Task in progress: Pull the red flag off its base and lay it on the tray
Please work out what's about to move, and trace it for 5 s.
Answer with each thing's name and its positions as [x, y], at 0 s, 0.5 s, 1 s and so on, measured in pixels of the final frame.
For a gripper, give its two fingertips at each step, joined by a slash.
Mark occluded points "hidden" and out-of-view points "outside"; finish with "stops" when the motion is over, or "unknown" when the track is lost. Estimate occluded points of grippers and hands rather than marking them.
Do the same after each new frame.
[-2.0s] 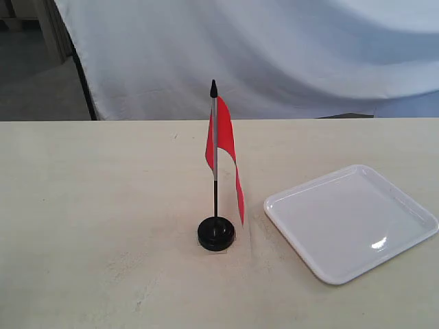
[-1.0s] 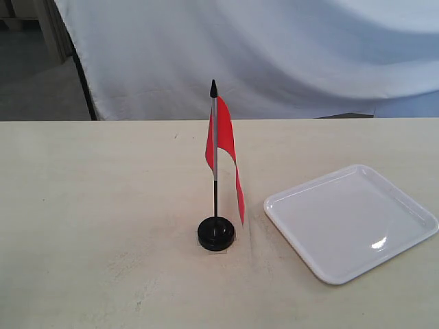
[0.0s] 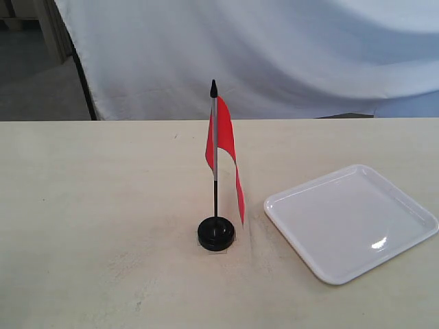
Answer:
red flag on a pole: [221, 151] [221, 151] [221, 151] [221, 151] [221, 151] [218, 150] [215, 147] [220, 134] [244, 130] [364, 161] [373, 204]
robot's right gripper: outside outside outside [354, 201]/[354, 201] [264, 213]/[268, 211] [223, 201]/[256, 181] [201, 193]/[223, 178] [211, 185]/[213, 183] [246, 167]/[249, 165] [360, 189]/[364, 189] [362, 225]/[366, 225]

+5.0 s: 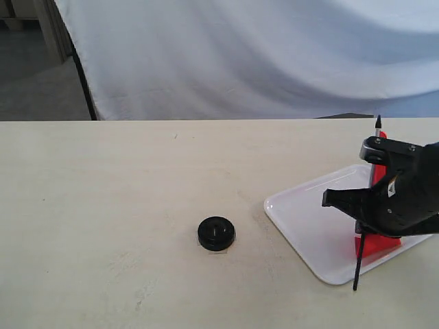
red flag on a pole: [373, 204] [356, 204] [356, 212] [357, 215] stops
robot's right gripper: [362, 225]/[366, 225] [337, 213]/[341, 214] [331, 224]/[334, 225] [327, 221]/[342, 226] [320, 223]/[357, 234] [351, 196]/[352, 196] [422, 197]/[422, 197] outside outside stops

